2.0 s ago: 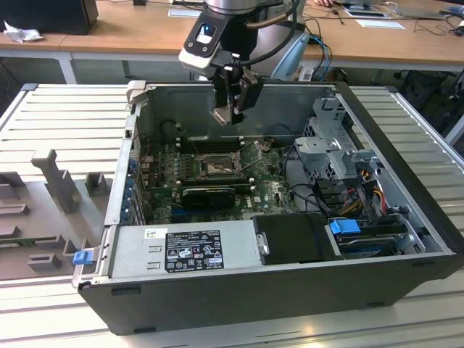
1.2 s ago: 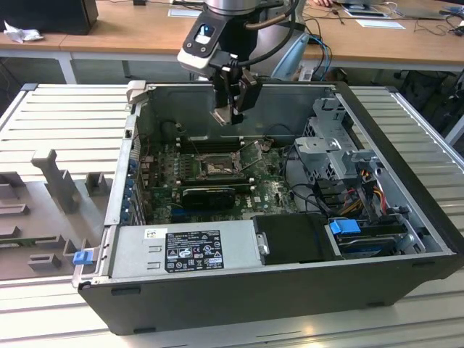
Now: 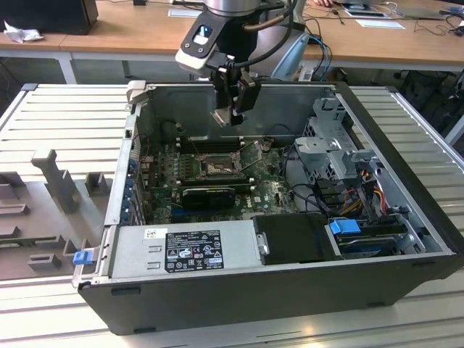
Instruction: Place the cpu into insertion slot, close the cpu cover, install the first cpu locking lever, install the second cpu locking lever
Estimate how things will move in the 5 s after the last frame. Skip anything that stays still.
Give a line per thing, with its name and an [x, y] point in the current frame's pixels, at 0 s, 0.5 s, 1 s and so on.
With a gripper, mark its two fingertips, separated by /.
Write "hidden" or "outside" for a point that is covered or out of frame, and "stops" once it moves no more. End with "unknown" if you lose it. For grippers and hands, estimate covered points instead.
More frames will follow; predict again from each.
silver square CPU: [227, 115] [227, 117] [228, 118] [228, 120] [229, 122] [229, 125] [229, 130] [228, 135] [227, 141] [225, 145] [224, 149]
gripper: [235, 134]/[223, 119] [234, 135]/[224, 120] [234, 137]/[225, 121] [233, 138]/[226, 122] [232, 141]/[227, 124] [231, 144]/[228, 128] [231, 148]/[228, 131] [230, 154]/[227, 138] [229, 159]/[226, 143] [228, 165]/[225, 149] [227, 170]/[225, 154]

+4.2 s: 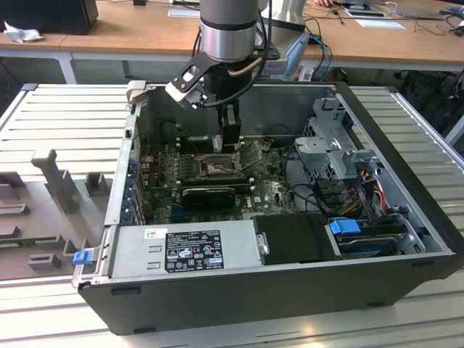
silver square CPU: [226, 143] [225, 146] [224, 150] [222, 154] [221, 156] [220, 159] [219, 161] stops
gripper: [228, 162]/[225, 145] [228, 168]/[225, 152] [227, 171]/[224, 155] [223, 173]/[221, 157] [221, 175]/[219, 160] [219, 178]/[217, 163] [218, 180]/[216, 165] stops

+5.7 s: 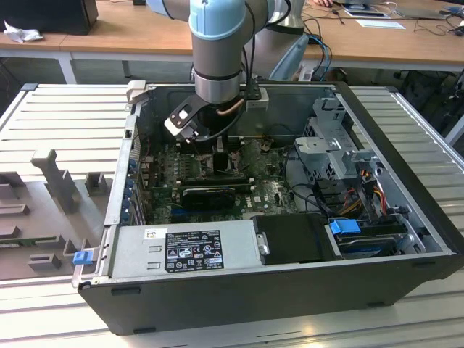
gripper: [220, 183]/[217, 163] [219, 176]/[218, 166] [219, 170]/[219, 170] [219, 168]/[219, 168] [221, 167]/[221, 167] [222, 163]/[222, 163] [222, 161]/[222, 161] [222, 160]/[222, 160] [222, 159]/[222, 159] [222, 156]/[222, 156] [224, 155]/[224, 155]

